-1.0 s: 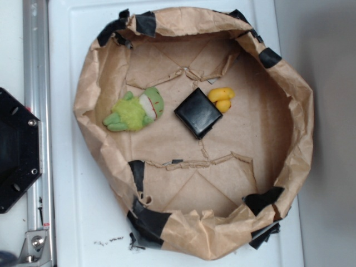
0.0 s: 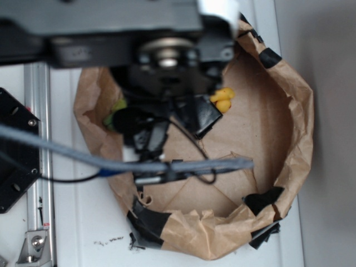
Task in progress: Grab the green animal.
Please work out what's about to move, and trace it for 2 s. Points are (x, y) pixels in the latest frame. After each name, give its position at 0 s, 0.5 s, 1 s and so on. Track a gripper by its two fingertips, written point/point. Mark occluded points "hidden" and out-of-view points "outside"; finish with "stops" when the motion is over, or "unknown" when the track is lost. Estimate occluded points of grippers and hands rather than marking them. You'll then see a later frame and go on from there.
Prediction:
robot's right gripper: (137, 68)/(146, 135) (138, 73)/(138, 125) (165, 73)/(166, 121) (165, 75)/(169, 119) (158, 89)/(164, 122)

